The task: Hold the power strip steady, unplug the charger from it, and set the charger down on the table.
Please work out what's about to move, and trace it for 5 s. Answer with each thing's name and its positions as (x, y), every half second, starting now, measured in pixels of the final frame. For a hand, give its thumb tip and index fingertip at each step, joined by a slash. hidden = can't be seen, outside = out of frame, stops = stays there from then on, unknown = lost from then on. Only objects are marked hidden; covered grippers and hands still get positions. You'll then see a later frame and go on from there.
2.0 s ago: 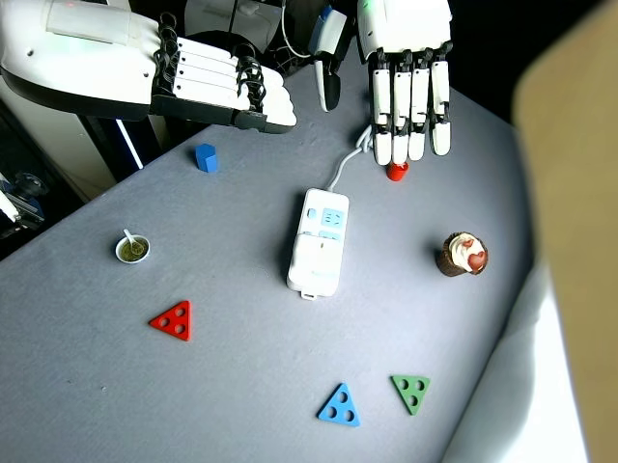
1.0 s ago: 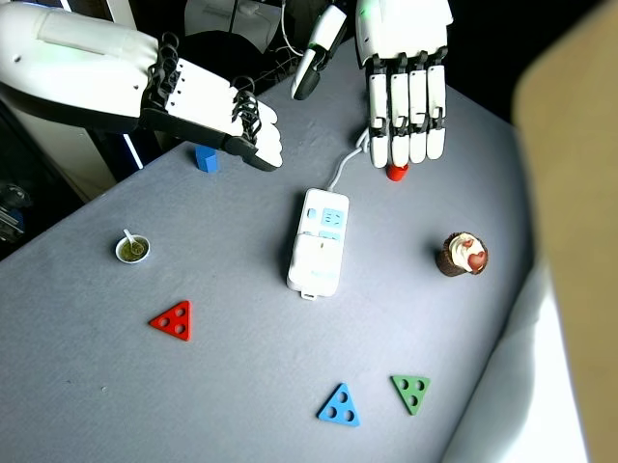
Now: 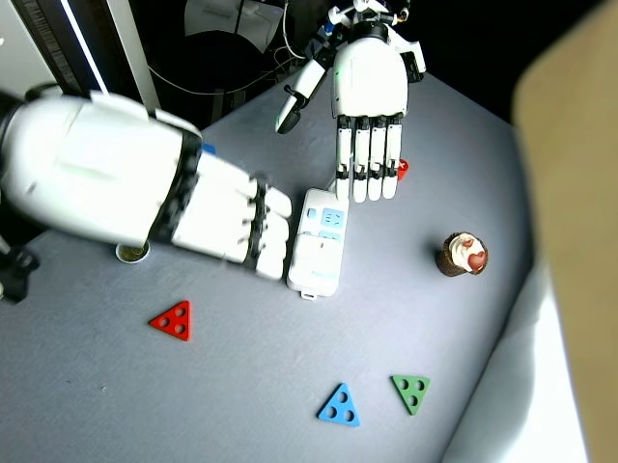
left robot hand: (229, 173)/(290, 209) (241, 178)/(303, 239) (254, 183)/(317, 269) (270, 182)/(330, 281) (292, 170)/(341, 265) (314, 158)/(352, 250) (306, 190)/(350, 267) (311, 204)/(349, 278) (320, 212)/(349, 288) (330, 213)/(357, 289) (336, 214)/(361, 290)
right robot hand: (281, 131)/(343, 200) (277, 140)/(335, 208) (274, 150)/(326, 217) (271, 155)/(321, 222) (271, 155)/(320, 222) (271, 154)/(320, 223) (269, 157)/(320, 224) stops

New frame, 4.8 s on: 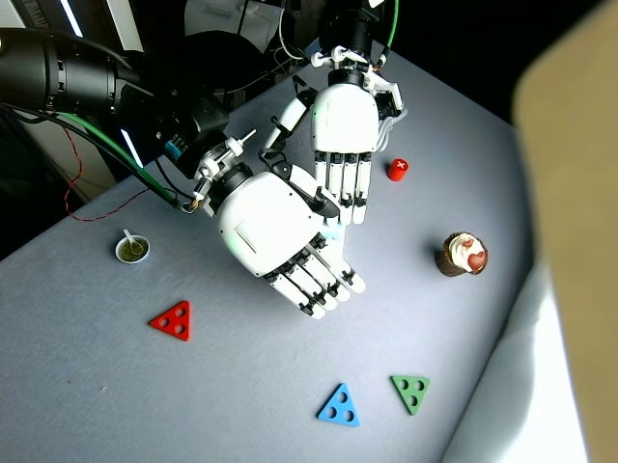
left robot hand: (337, 212)/(363, 288) (333, 217)/(359, 293) (330, 221)/(355, 297) (327, 219)/(351, 293) (326, 215)/(348, 290) (326, 211)/(345, 288) (332, 204)/(350, 283) (332, 204)/(348, 285) (332, 210)/(350, 289) (335, 222)/(351, 299) (334, 221)/(351, 296)

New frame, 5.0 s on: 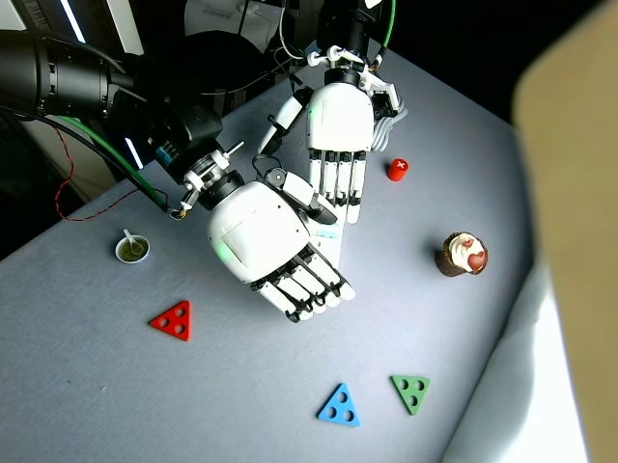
white charger: (314, 258) (314, 258) (314, 258) (313, 258) (313, 258) (309, 258) (305, 258) (313, 237) (323, 237) (308, 251) (290, 266)
left robot hand: (334, 221)/(351, 296) (334, 223)/(350, 300) (332, 222)/(349, 297) (331, 223)/(348, 298) (327, 225)/(344, 297) (319, 230)/(334, 292) (310, 235)/(324, 287) (315, 215)/(330, 263) (320, 216)/(345, 256) (302, 228)/(329, 268) (284, 243)/(309, 283)

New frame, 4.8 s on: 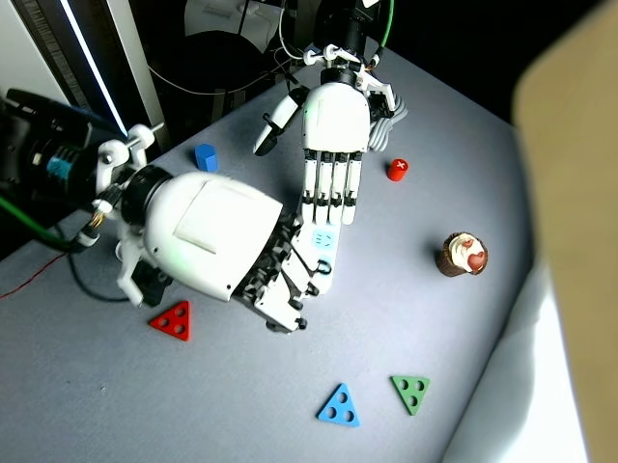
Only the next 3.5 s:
white charger: (295, 260) (281, 275) (267, 290) (261, 291) (257, 288) stops
left robot hand: (289, 236)/(315, 277) (276, 252)/(300, 291) (264, 268)/(286, 306) (257, 270)/(280, 311) (251, 269)/(276, 313) (245, 268)/(272, 315) (224, 301)/(282, 361) (206, 295)/(272, 359)
right robot hand: (257, 153)/(307, 223) (257, 153)/(307, 223) (257, 153)/(307, 223) (257, 153)/(307, 223) (257, 153)/(307, 223) (257, 153)/(307, 223) (256, 150)/(305, 220) (260, 142)/(323, 218)

